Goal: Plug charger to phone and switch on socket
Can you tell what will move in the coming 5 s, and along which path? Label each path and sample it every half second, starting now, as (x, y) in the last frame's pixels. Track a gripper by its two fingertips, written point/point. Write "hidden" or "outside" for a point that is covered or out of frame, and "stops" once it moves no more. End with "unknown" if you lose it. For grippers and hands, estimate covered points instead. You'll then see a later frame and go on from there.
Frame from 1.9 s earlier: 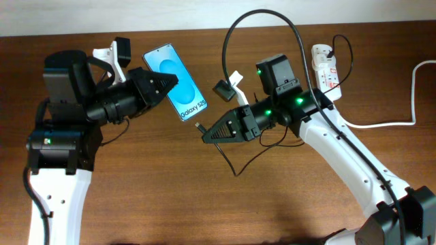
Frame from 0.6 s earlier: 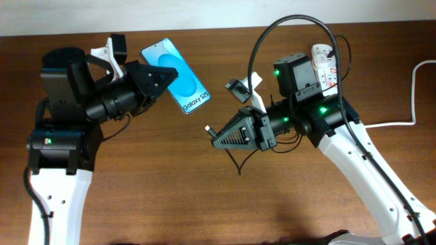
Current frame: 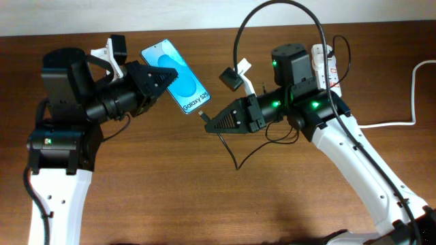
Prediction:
blue Galaxy S25 phone: (175, 76) (175, 75) (174, 73) (173, 70) (175, 73) (179, 80) (181, 81) (183, 82) (181, 74) (179, 69) (179, 70)
robot's left gripper: (174, 73)/(175, 73) (179, 74)/(179, 74) (176, 72)/(176, 71) (175, 69)/(175, 69) (177, 73)/(178, 73) (181, 78)/(181, 78) (200, 84)/(200, 84) (183, 82)/(184, 82) (181, 67)/(182, 67) stops
robot's right gripper: (208, 129)/(208, 129) (210, 126)/(210, 127) (208, 119)/(208, 119) (200, 117)/(200, 117) (199, 120)/(199, 120) (198, 116)/(198, 120) (196, 111)/(197, 112) (217, 101)/(233, 99) (225, 135)/(224, 124) (205, 115)/(206, 114) (197, 123)/(197, 123)

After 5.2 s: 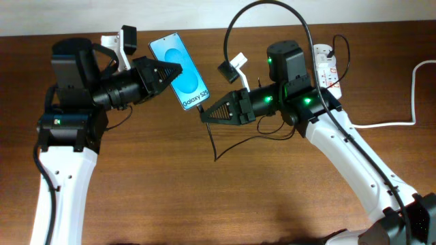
blue Galaxy S25 phone: (179, 71) (179, 73) (183, 76) (186, 75) (188, 75) (192, 81) (196, 87) (198, 91) (196, 91) (202, 102) (204, 110)
black charger cable: (271, 132) (272, 134) (272, 134) (272, 134) (272, 133) (274, 139) (275, 143) (275, 146) (276, 156) (275, 160) (278, 162)
robot's left gripper: (179, 68)/(180, 68) (179, 70)/(179, 70) (180, 74)/(181, 74) (186, 73)/(187, 72) (191, 70)/(191, 70) (188, 76)/(188, 75) (192, 82)/(193, 82) (197, 88)/(197, 88) (196, 88)/(196, 87) (202, 101)/(203, 100) (204, 107)/(205, 107)
robot's right gripper: (202, 118)/(202, 118) (202, 118)/(202, 118) (200, 112)/(200, 112) (198, 105)/(205, 106) (248, 84)/(271, 92) (257, 122)/(280, 132) (262, 138)/(285, 148) (263, 133)/(286, 143) (269, 153)/(287, 160) (265, 151)/(289, 161) (264, 123)/(292, 133)

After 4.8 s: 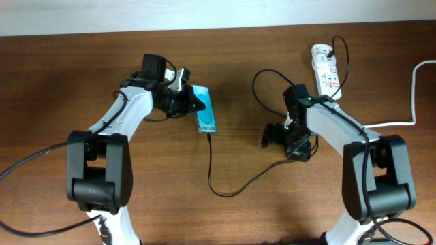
robot's left gripper: (204, 107)/(205, 106) (206, 110)/(207, 110) (202, 113)/(204, 112) (196, 115)/(204, 112) (195, 116)/(206, 112) (189, 115)/(204, 109) (180, 117)/(195, 111) (110, 165)/(139, 160) (80, 213)/(124, 200) (73, 224)/(117, 210) (73, 229)/(117, 215)
robot's right gripper: (263, 148)/(291, 159) (271, 100)/(303, 112) (274, 104)/(308, 116) (274, 103)/(307, 116) (274, 103)/(307, 115) (274, 103)/(307, 116) (279, 109)/(303, 117) (285, 147)/(311, 152) (299, 181)/(335, 188) (309, 163)/(348, 176) (371, 82)/(389, 108)

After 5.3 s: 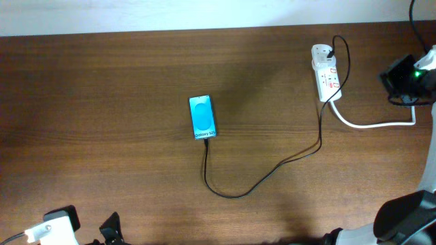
robot's right gripper: (377, 78)/(378, 78) (355, 63)/(356, 64) (338, 69)/(338, 69) (334, 66)/(334, 66) (333, 68)/(333, 68) (332, 70)/(332, 70) (331, 70)/(331, 71) (307, 84)/(307, 84) (385, 70)/(385, 70) (392, 121)/(415, 134) (362, 158)/(406, 176)

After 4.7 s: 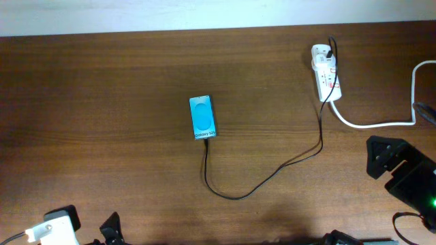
robot's left gripper: (73, 229)/(117, 215) (73, 229)/(117, 215) (73, 229)/(117, 215) (73, 229)/(117, 215) (73, 229)/(117, 215) (73, 229)/(117, 215) (73, 229)/(117, 215) (62, 217)/(104, 199) (97, 157)/(137, 152) (104, 157)/(142, 155) (104, 157)/(142, 155)
robot's right gripper: (369, 140)/(406, 164) (352, 203)/(408, 213) (318, 212)/(366, 204) (305, 178)/(345, 155) (299, 149)/(334, 134) (300, 148)/(332, 146) stops

